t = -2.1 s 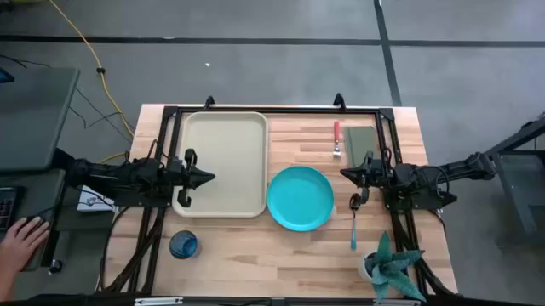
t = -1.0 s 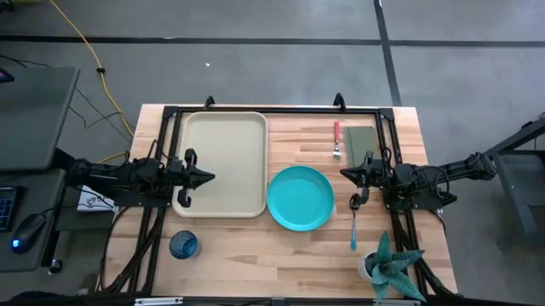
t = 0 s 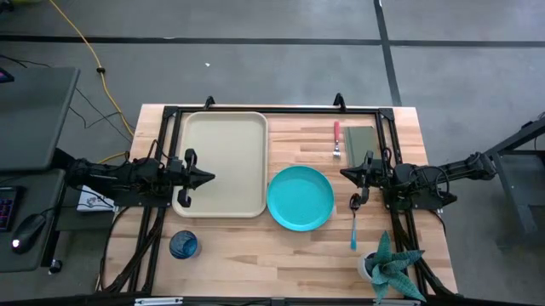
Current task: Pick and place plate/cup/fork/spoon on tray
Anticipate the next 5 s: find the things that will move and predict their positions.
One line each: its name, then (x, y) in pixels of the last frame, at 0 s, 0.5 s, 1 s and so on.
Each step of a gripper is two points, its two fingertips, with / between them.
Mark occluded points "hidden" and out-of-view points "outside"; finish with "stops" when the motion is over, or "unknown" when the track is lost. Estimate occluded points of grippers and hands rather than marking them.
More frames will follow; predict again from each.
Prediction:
robot's left gripper: (215, 177)/(215, 177) (215, 177)/(215, 177) (215, 177)/(215, 177) (215, 177)/(215, 177) (215, 177)/(215, 177) (214, 176)/(214, 176) (218, 161)/(218, 161) (231, 157)/(232, 163) (230, 155)/(230, 161) (230, 158)/(230, 164) (230, 161)/(230, 167)
robot's right gripper: (340, 171)/(340, 171) (340, 171)/(340, 171) (340, 171)/(340, 171) (340, 171)/(340, 171) (340, 171)/(340, 171) (340, 171)/(340, 171) (340, 171)/(340, 171) (347, 163)/(347, 162) (340, 145)/(341, 143) (325, 172)/(332, 164) (320, 181)/(327, 175)

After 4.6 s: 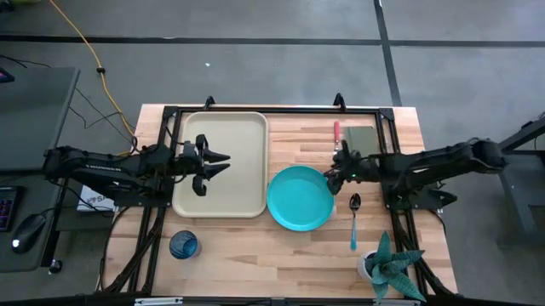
turquoise plate: (301, 198) (301, 200) (301, 201) (288, 195) (253, 177) (232, 168) (219, 165) stops
robot's right gripper: (324, 174)/(331, 167) (318, 183)/(326, 176) (320, 184)/(322, 181) (317, 176)/(317, 176) (279, 151)/(279, 151) (239, 148)/(239, 148) (239, 146)/(240, 146) (235, 147)/(240, 144) (252, 146)/(257, 140) (273, 180)/(274, 178) (256, 202)/(256, 202)

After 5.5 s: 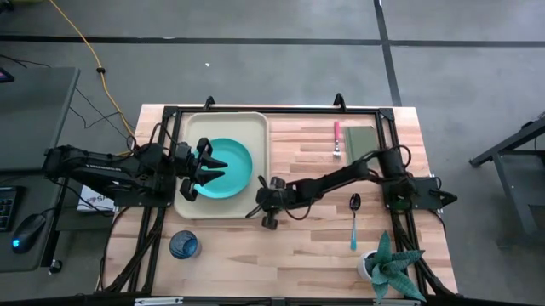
turquoise plate: (221, 168) (245, 175) (255, 175) (264, 174) (273, 173) (272, 173) (272, 173) (273, 171) (274, 170) (275, 168) (278, 173)
beige tray: (223, 165) (245, 171) (253, 171) (261, 170) (268, 170) (267, 170) (267, 170) (267, 169) (268, 168) (269, 167) (271, 172)
robot's left gripper: (227, 166)/(225, 172) (227, 166)/(225, 172) (227, 166)/(225, 172) (236, 159)/(237, 164) (228, 156)/(228, 157) (218, 154)/(218, 154) (212, 159)/(212, 159) (212, 161)/(212, 161) (211, 167)/(211, 167) (212, 174)/(212, 174) (219, 175)/(219, 175)
robot's right gripper: (263, 206)/(263, 206) (296, 197)/(296, 197) (323, 175)/(323, 175) (314, 169)/(314, 169) (316, 187)/(316, 187) (322, 195)/(322, 195) (316, 193)/(316, 193) (319, 176)/(319, 176) (318, 157)/(318, 157) (310, 143)/(310, 143) (310, 161)/(310, 161)

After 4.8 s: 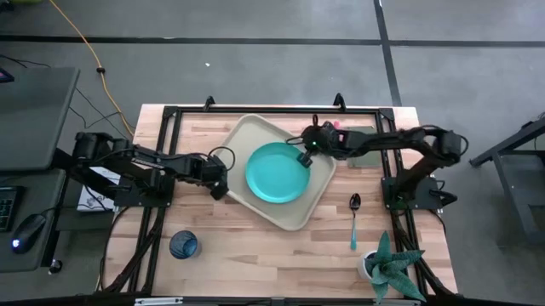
turquoise plate: (278, 173) (278, 173) (278, 173) (272, 166) (263, 160) (259, 157) (259, 157) (260, 158) (264, 159) (273, 161) (275, 162)
beige tray: (271, 172) (271, 172) (271, 172) (262, 166) (252, 159) (249, 158) (249, 158) (249, 158) (254, 160) (262, 163) (264, 164)
robot's left gripper: (216, 178)/(216, 178) (223, 159)/(223, 159) (225, 143)/(225, 143) (233, 136)/(233, 136) (235, 126)/(235, 126) (226, 127)/(226, 127) (213, 149)/(213, 149) (211, 155)/(211, 155) (208, 158)/(208, 158) (213, 157)/(213, 157) (230, 142)/(230, 142)
robot's right gripper: (305, 143)/(305, 143) (326, 190)/(326, 190) (331, 190)/(331, 190) (330, 174)/(330, 174) (314, 152)/(314, 152) (309, 139)/(309, 139) (294, 183)/(294, 183) (292, 193)/(292, 193) (298, 195)/(298, 195) (315, 193)/(315, 193) (315, 170)/(315, 170)

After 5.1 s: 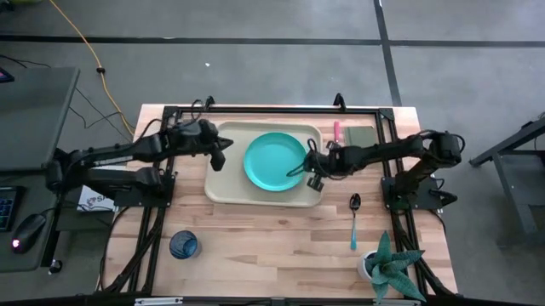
pink-handled fork: (336, 141) (336, 141) (336, 141) (336, 141) (336, 141) (336, 141) (336, 141) (336, 140) (335, 138) (328, 138) (300, 143)
robot's left gripper: (233, 143)/(233, 143) (238, 149)/(238, 149) (238, 151)/(238, 151) (238, 151)/(238, 151) (238, 151)/(238, 151) (239, 153)/(239, 153) (239, 152)/(239, 152) (239, 154)/(239, 154) (239, 154)/(239, 154) (239, 154)/(239, 154) (248, 149)/(249, 154)
robot's right gripper: (316, 166)/(316, 166) (313, 158)/(313, 158) (310, 160)/(310, 160) (303, 160)/(303, 160) (331, 142)/(332, 141) (334, 141)/(345, 138) (329, 142)/(340, 141) (334, 142)/(338, 141) (338, 141)/(338, 141) (322, 140)/(322, 140) (287, 156)/(288, 156)

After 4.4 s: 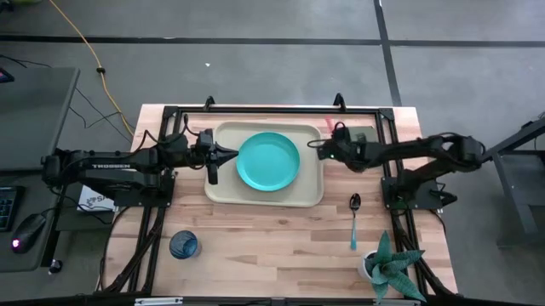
pink-handled fork: (334, 137) (306, 142) (277, 147) (271, 149) (269, 150) (269, 151) (270, 151) (269, 151) (244, 142) (239, 141) (239, 142)
robot's left gripper: (239, 154)/(239, 154) (246, 152)/(247, 155) (254, 142)/(256, 149) (256, 139)/(259, 145) (256, 141)/(258, 146) (264, 142)/(267, 147) (265, 143)/(267, 145) (265, 144)/(265, 144) (231, 131)/(231, 131) (230, 135)/(230, 135) (227, 134)/(227, 134)
robot's right gripper: (332, 138)/(332, 138) (291, 155)/(291, 154) (275, 154)/(275, 154) (274, 153)/(274, 152) (272, 156)/(273, 155) (271, 156)/(272, 156) (272, 156)/(273, 155) (272, 157)/(274, 155) (272, 161)/(280, 150) (261, 160)/(265, 153) (263, 158)/(268, 150)

